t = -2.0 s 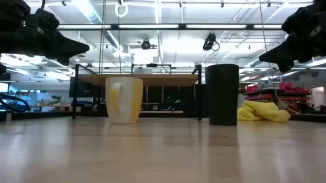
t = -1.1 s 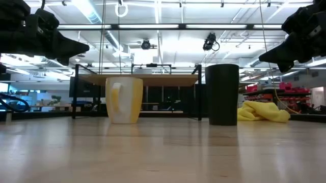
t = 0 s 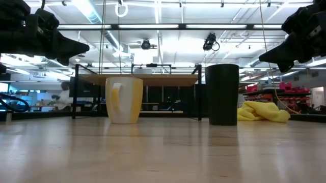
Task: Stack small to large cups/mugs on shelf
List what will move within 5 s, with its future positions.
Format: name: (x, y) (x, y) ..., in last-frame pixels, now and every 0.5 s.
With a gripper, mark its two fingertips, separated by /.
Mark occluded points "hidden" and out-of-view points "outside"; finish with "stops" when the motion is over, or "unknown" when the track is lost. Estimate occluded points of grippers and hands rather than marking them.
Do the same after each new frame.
robot's left gripper: (88, 48)/(88, 48) (88, 48)/(88, 48) (88, 48)/(88, 48) (88, 46)/(88, 44) (89, 41)/(89, 39) (79, 1)/outside outside outside outside (86, 1)/outside (85, 5)/(84, 1)
robot's right gripper: (259, 60)/(259, 60) (259, 60)/(259, 60) (259, 60)/(259, 60) (256, 45)/(255, 46) (256, 11)/(255, 13) outside outside outside outside outside outside

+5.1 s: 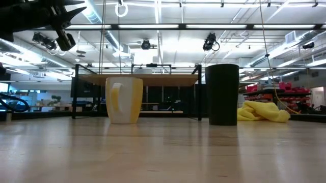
large pale yellow mug: hidden hidden hidden hidden hidden hidden hidden hidden hidden (318, 98) (288, 98)
robot's left gripper: (86, 7)/(84, 3) (86, 9)/(85, 6) (87, 17)/(86, 14) (87, 21)/(86, 17) (87, 21)/(86, 16) (87, 20)/(86, 17) (87, 20)/(86, 17) (87, 21)/(87, 18) (88, 21)/(87, 19) (87, 21)/(87, 19) (87, 24)/(87, 21)

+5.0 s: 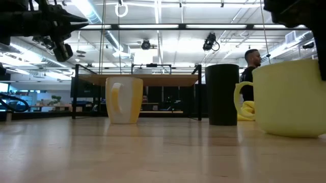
large pale yellow mug: (288, 98) (289, 98) (276, 96) (263, 93) (252, 91) (251, 91) (249, 92) (236, 93) (201, 96) (185, 96) (170, 96)
robot's left gripper: (87, 24)/(87, 21) (87, 28)/(87, 25) (87, 29)/(86, 26) (87, 30)/(86, 27) (84, 33)/(84, 29) (67, 19)/(65, 14) (61, 40)/(60, 34) (78, 50)/(78, 45) (108, 49)/(107, 44) (114, 56)/(114, 52) (112, 63)/(112, 59)
robot's right gripper: outside (323, 31)/(324, 31) (295, 72)/(295, 72) (280, 77)/(280, 77) (249, 63)/(249, 63) outside outside (285, 81)/(286, 81) (255, 92)/(255, 92) (256, 90)/(257, 90) (213, 88)/(213, 88)

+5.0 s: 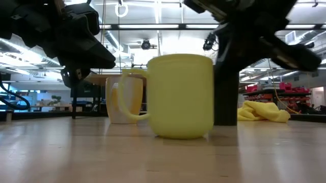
large pale yellow mug: (170, 96) (159, 96) (150, 97) stops
robot's left gripper: (112, 63)/(112, 59) (96, 61)/(95, 55) (89, 61)/(87, 52) (91, 62)/(89, 54) (91, 63)/(88, 54) (89, 69)/(86, 61) (87, 73)/(85, 66) (87, 74)/(85, 67) (85, 77)/(84, 70) (85, 77)/(84, 70) (91, 91)/(90, 83)
robot's right gripper: (213, 88)/(213, 88) (187, 84)/(188, 84) (205, 38)/(206, 39) (260, 4)/(261, 5) outside outside (236, 26)/(237, 27) (246, 27)/(250, 30) (215, 49)/(225, 55) (189, 60)/(198, 65) (185, 59)/(193, 64)

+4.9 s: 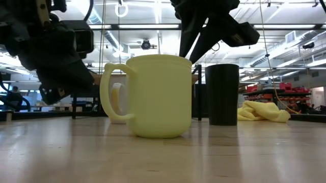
large pale yellow mug: (150, 97) (150, 97) (153, 93) (155, 78) (171, 42) (174, 40) (179, 49) (177, 52) (177, 56) (177, 61) (177, 62)
robot's left gripper: (90, 88)/(89, 80) (95, 87)/(94, 78) (97, 83)/(96, 74) (97, 83)/(97, 74) (98, 82)/(97, 74) (97, 82)/(97, 74) (99, 81)/(98, 75) (101, 81)/(101, 75) (102, 82)/(102, 76) (103, 84)/(104, 79) (104, 85)/(104, 79)
robot's right gripper: (185, 58)/(193, 64) (185, 72)/(194, 77) (184, 76)/(191, 79) (184, 74)/(185, 75) (192, 34)/(192, 34) (182, 32)/(182, 33) (187, 42)/(187, 42) (186, 45)/(186, 45) (182, 49)/(182, 49) (182, 56)/(182, 56) (181, 57)/(182, 57)

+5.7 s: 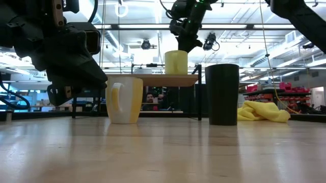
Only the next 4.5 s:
robot's left gripper: (104, 85)/(104, 79) (104, 85)/(104, 79) (103, 86)/(103, 81) (102, 87)/(103, 82) (103, 88)/(104, 83) (104, 88)/(104, 83) (104, 88)/(104, 84) (104, 88)/(104, 84) (108, 78)/(108, 73) (125, 20)/(125, 18)
robot's right gripper: (178, 56)/(180, 57) (180, 44)/(183, 45) (194, 33)/(194, 33) (198, 45)/(198, 45) (193, 57)/(193, 57) (190, 60)/(190, 60) (187, 57)/(187, 57) (188, 58)/(188, 58) (196, 26)/(196, 26) (212, 9)/(213, 11)

